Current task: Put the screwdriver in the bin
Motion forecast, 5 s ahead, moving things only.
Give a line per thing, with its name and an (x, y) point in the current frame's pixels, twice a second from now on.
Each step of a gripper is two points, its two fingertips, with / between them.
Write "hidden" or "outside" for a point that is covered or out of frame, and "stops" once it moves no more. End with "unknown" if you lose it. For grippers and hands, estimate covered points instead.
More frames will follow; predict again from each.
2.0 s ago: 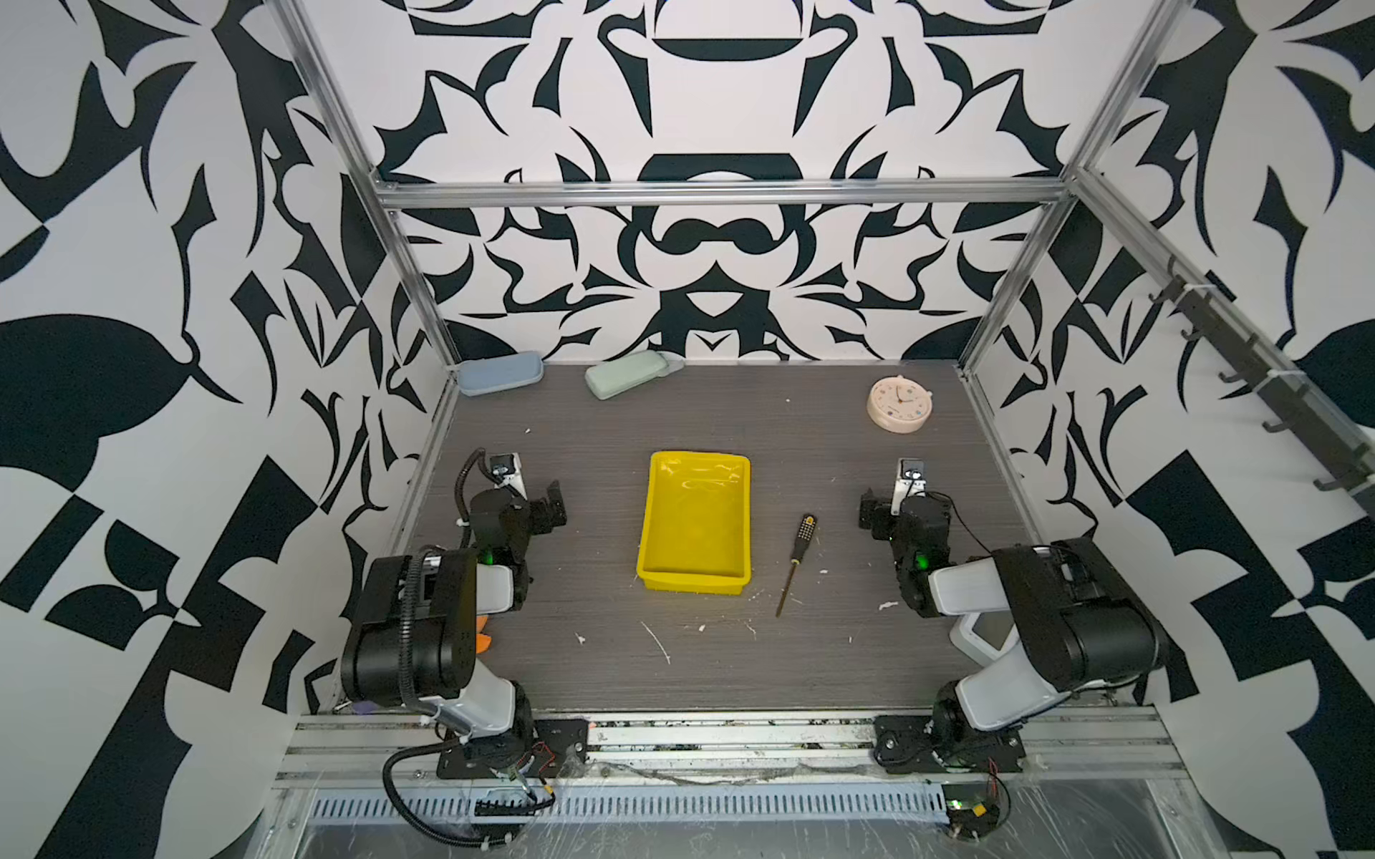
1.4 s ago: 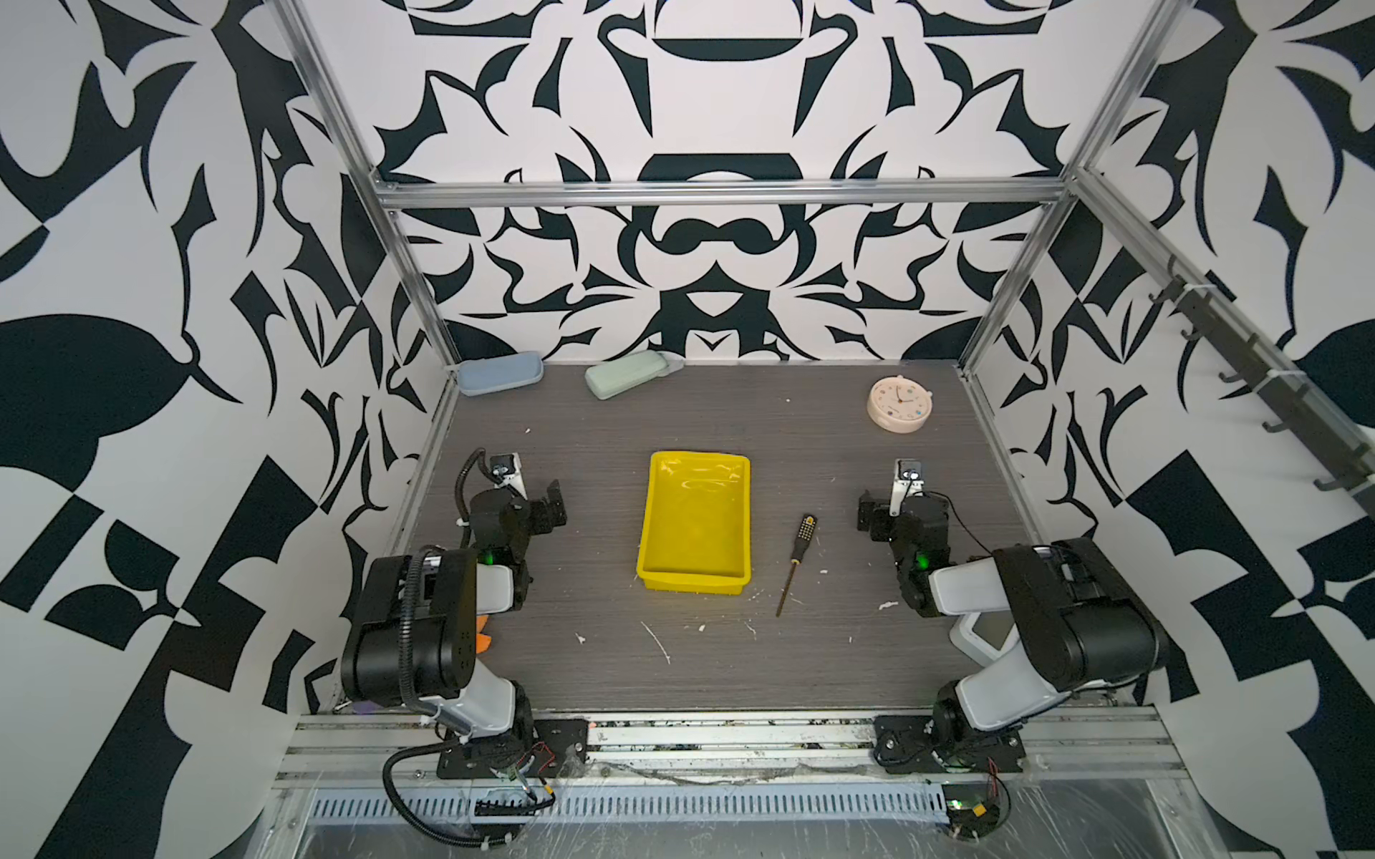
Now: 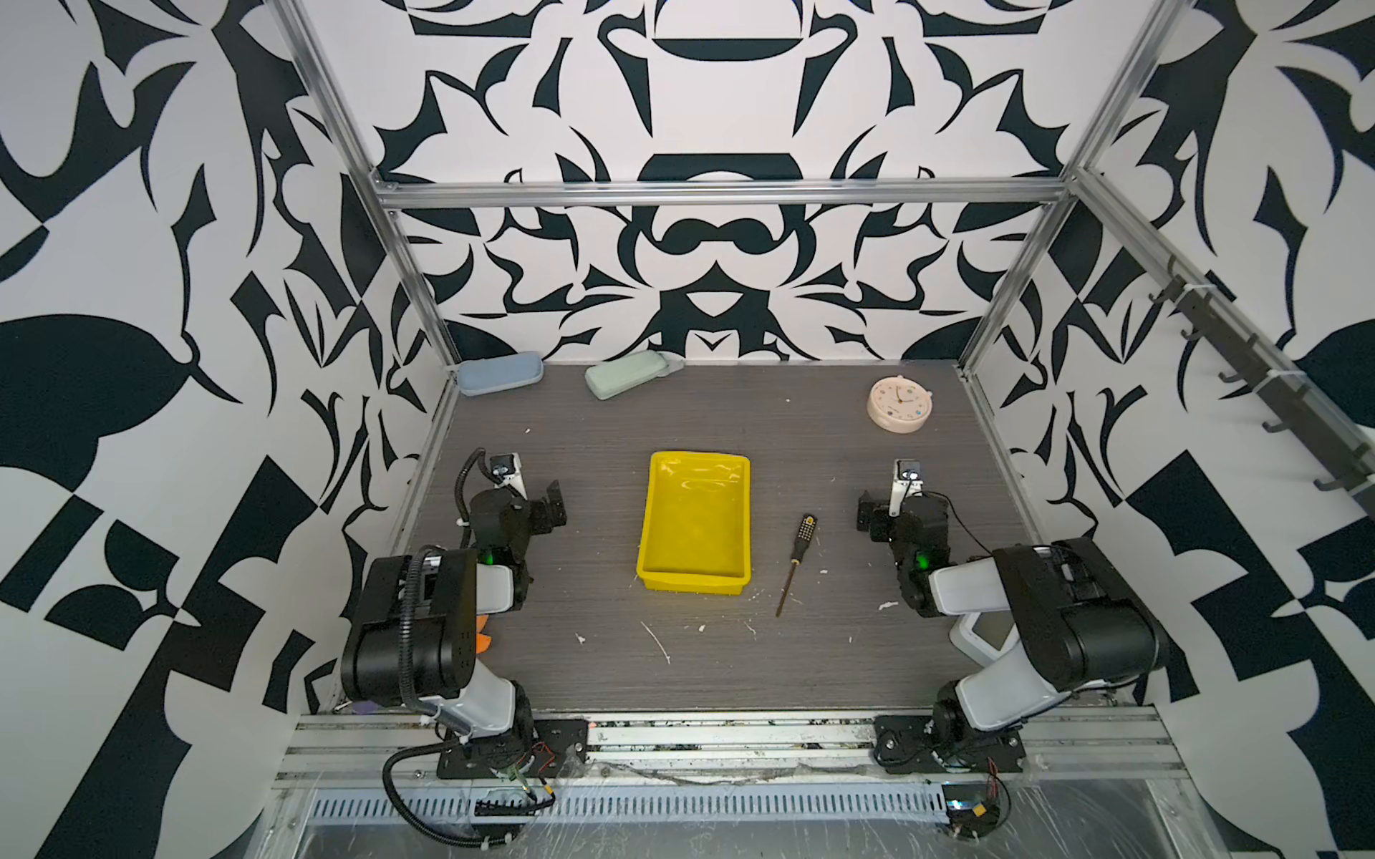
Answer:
black-handled screwdriver: (797, 560) (797, 560) (797, 560) (797, 560) (797, 560) (797, 560) (797, 560) (796, 560) (795, 559) (805, 553) (777, 506)
left gripper: (511, 483)/(556, 483) (513, 492)/(559, 492) (533, 453)/(578, 453) (673, 447)/(698, 447) (670, 477)/(694, 472) (662, 477)/(683, 472) (589, 487)/(619, 475) (589, 488)/(617, 482) (589, 489)/(615, 490) stops
right gripper: (866, 492)/(909, 492) (857, 500)/(902, 498) (874, 479)/(919, 479) (919, 513)/(945, 492) (892, 526)/(915, 503) (864, 533)/(885, 507) (786, 526)/(816, 533) (788, 533)/(815, 538) (790, 540)/(814, 544) (801, 534)/(821, 540) (772, 484)/(792, 490)

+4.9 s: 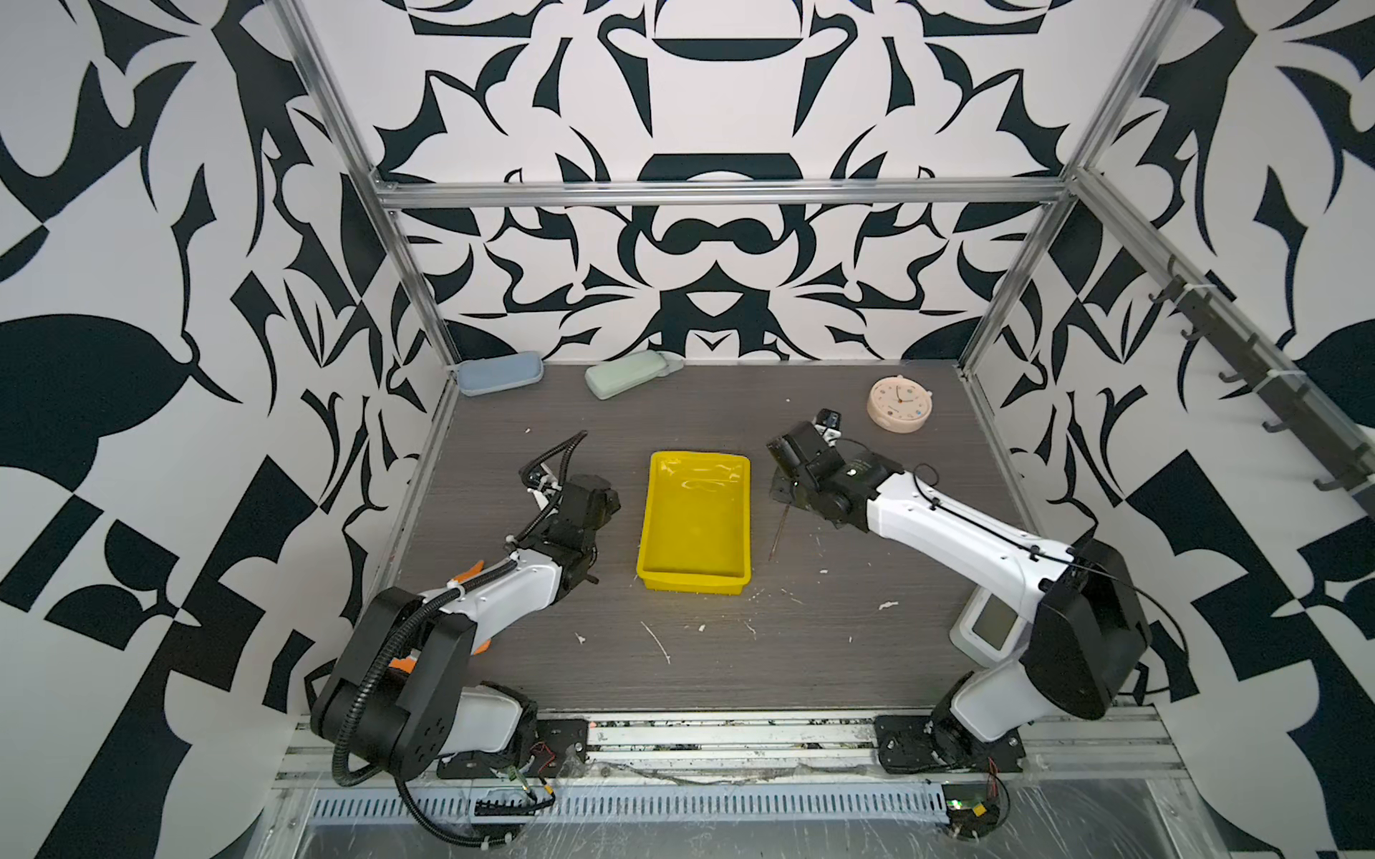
black-handled screwdriver: (788, 505) (699, 512) (689, 519) (691, 520) (681, 522) stops
right gripper: (784, 483)/(804, 490) (693, 493)/(713, 495) (685, 500)/(704, 502) (687, 500)/(707, 504) (686, 492)/(715, 499) (696, 465)/(716, 486) (738, 461)/(750, 484) (800, 505)/(832, 504) (830, 504)/(871, 498) (845, 493)/(888, 490) (866, 488)/(909, 488)

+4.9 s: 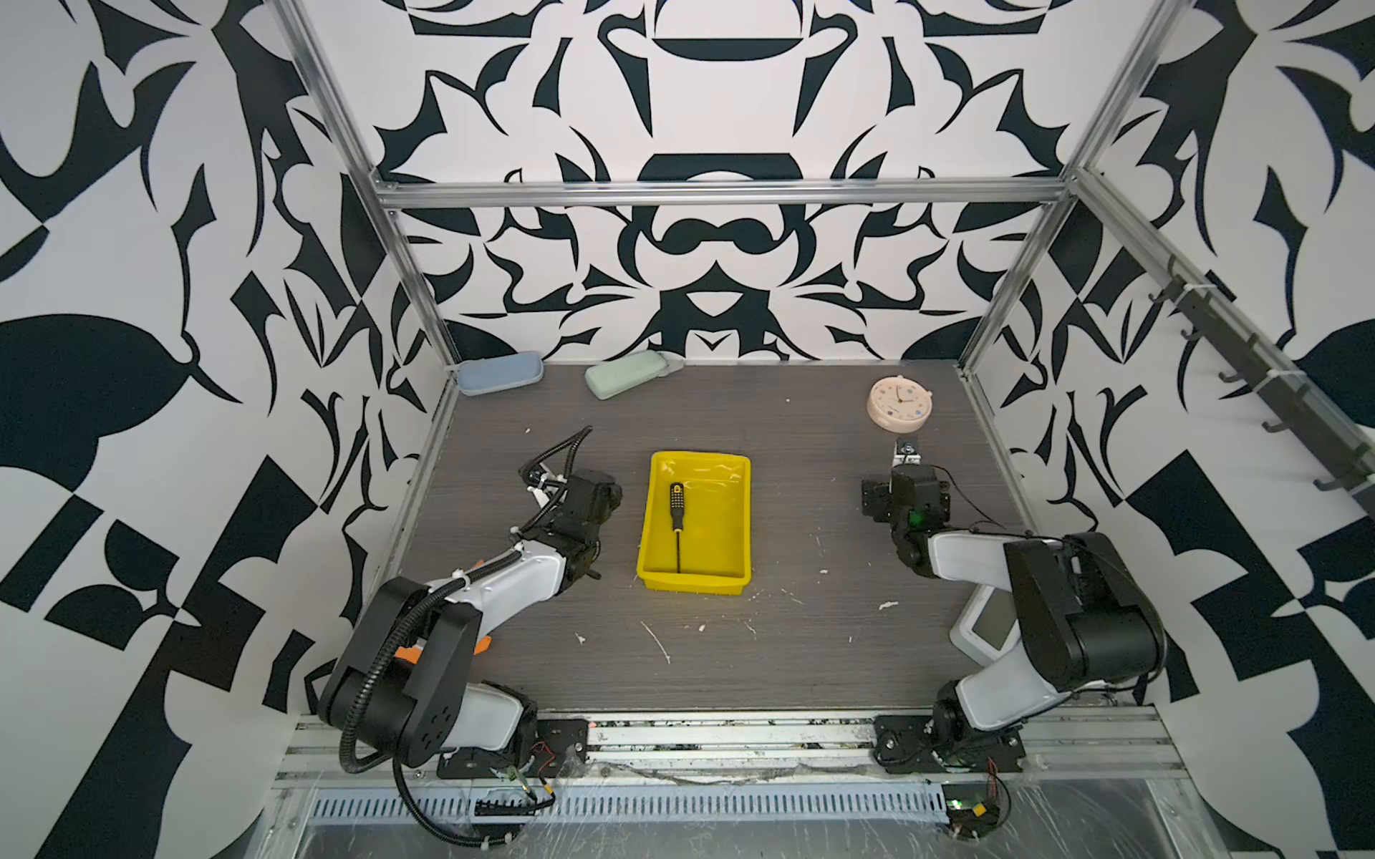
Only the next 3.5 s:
left gripper: (593, 483)/(621, 490) (589, 475)/(619, 481) (576, 436)/(619, 442) (526, 481)/(599, 487) (488, 503)/(558, 489) (482, 499)/(544, 485) (493, 487)/(547, 481) (494, 485)/(548, 481)

